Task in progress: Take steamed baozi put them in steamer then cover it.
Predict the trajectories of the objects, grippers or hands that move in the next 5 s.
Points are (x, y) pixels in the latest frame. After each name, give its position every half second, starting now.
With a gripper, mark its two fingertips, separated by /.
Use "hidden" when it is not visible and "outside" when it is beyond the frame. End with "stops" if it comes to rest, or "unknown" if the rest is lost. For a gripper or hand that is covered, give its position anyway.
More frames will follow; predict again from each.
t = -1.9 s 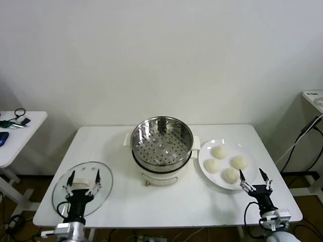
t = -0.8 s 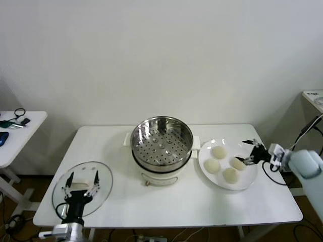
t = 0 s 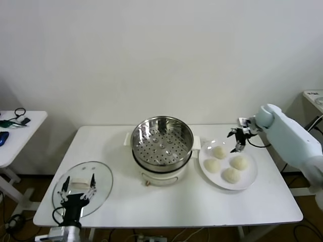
white baozi: (220, 152) (220, 152) (220, 152) (220, 152) (220, 149) (212, 127) (196, 113) (171, 120) (164, 132) (163, 135) (163, 135)
robot's right gripper: (227, 138)/(230, 154) (221, 144)/(225, 159) (218, 144)/(221, 159) (218, 146)/(221, 158) (219, 143)/(221, 154) (212, 120)/(220, 130) (184, 108)/(197, 115) (161, 121)/(175, 125) (157, 134)/(171, 135) (155, 135)/(172, 136) (159, 124)/(177, 127)

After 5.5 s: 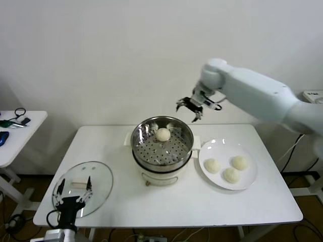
white baozi: (212, 166) (212, 166) (212, 166) (212, 166) (212, 166) (212, 165) (212, 156) (208, 129) (186, 116) (169, 129) (153, 143)
robot's left gripper: (64, 180)/(88, 177) (64, 180)/(88, 178) (65, 178)/(90, 176) (64, 179)/(89, 176) (64, 179)/(89, 176) (64, 180)/(88, 177) (63, 180)/(88, 177) (68, 178)/(93, 177) stops
robot's right gripper: (182, 112)/(196, 125) (214, 131)/(220, 147) (221, 151)/(226, 167) (215, 157)/(219, 173) (211, 158)/(215, 173) (210, 160)/(214, 172) (213, 151)/(216, 163) (206, 118)/(209, 131) (178, 109)/(181, 122) (156, 126)/(159, 138) (149, 139)/(152, 151)

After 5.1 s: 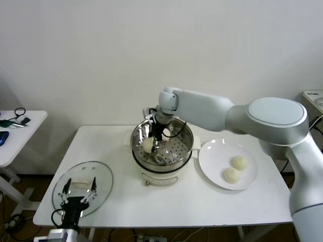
white baozi: (231, 175) (231, 175) (231, 175) (231, 175) (231, 175) (231, 175) (231, 175) (230, 174) (228, 170) (221, 151) (203, 128)
robot's left gripper: (70, 179)/(94, 178) (69, 180)/(93, 179) (70, 180)/(94, 179) (70, 179)/(93, 178) (69, 180)/(93, 178) (68, 182)/(92, 180) (65, 184)/(89, 182) (65, 184)/(89, 182) (64, 185)/(89, 183) (67, 184)/(91, 182) (68, 183)/(92, 181)
robot's right gripper: (149, 140)/(152, 153) (149, 140)/(153, 156) (160, 130)/(164, 146) (194, 130)/(200, 147) (223, 151)/(229, 168) (230, 162)/(237, 180) (228, 165)/(234, 182) (226, 167)/(231, 180) (226, 166)/(231, 178) (216, 145)/(225, 155) (194, 123)/(208, 130)

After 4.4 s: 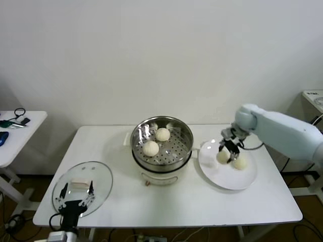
white baozi: (224, 157) (209, 127) (180, 133) (169, 154) (168, 157) stops
robot's right gripper: (218, 151)/(226, 162) (200, 124)/(213, 132) (171, 133)/(186, 137) (161, 154)/(177, 156) (159, 159)/(178, 160) (165, 144)/(185, 148) (193, 122)/(206, 137) (226, 137)/(232, 153) (237, 150)/(242, 165) (239, 155)/(243, 170) (237, 155)/(241, 169)

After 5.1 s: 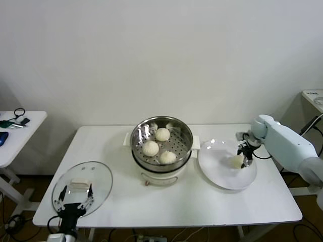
white baozi: (238, 162) (237, 159) (221, 130) (205, 129) (190, 134) (177, 139) (177, 142) stops
robot's left gripper: (66, 187)/(90, 185) (66, 187)/(90, 185) (71, 185)/(94, 183) (77, 181)/(100, 181) (77, 181)/(100, 181) (76, 181)/(99, 180) (76, 180)/(99, 179) (75, 180)/(98, 179) (74, 179)/(97, 178) (74, 177)/(98, 177) (73, 171)/(97, 171)
robot's right gripper: (237, 155)/(241, 168) (236, 153)/(239, 165) (223, 125)/(224, 137) (196, 109)/(197, 121) (180, 124)/(182, 136) (178, 135)/(180, 147) (178, 137)/(179, 150) (178, 132)/(180, 148) (179, 117)/(179, 134) (188, 105)/(181, 122) (207, 100)/(194, 114)

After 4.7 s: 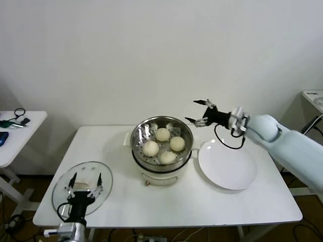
glass lid with white handle: (82, 190) (82, 190) (82, 190) (82, 190) (82, 189) (82, 187) (81, 186) (81, 176) (81, 161) (81, 146) (115, 139)
robot's left gripper: (75, 174)/(99, 174) (69, 169)/(93, 171) (70, 168)/(87, 178) (79, 174)/(84, 187) (79, 172)/(82, 185) (78, 165)/(81, 177) (81, 168)/(82, 173) (80, 165)/(81, 166) (70, 152)/(71, 153) (76, 129)/(77, 130) (109, 118)/(109, 119)
robot's right gripper: (194, 101)/(185, 117) (216, 103)/(201, 115) (240, 122)/(221, 127) (245, 137)/(227, 141) (247, 143)/(228, 146) (247, 147)/(228, 150) (246, 148)/(227, 151) (246, 148)/(227, 151) (244, 146)/(226, 150) (239, 144)/(221, 148) (239, 144)/(221, 148)

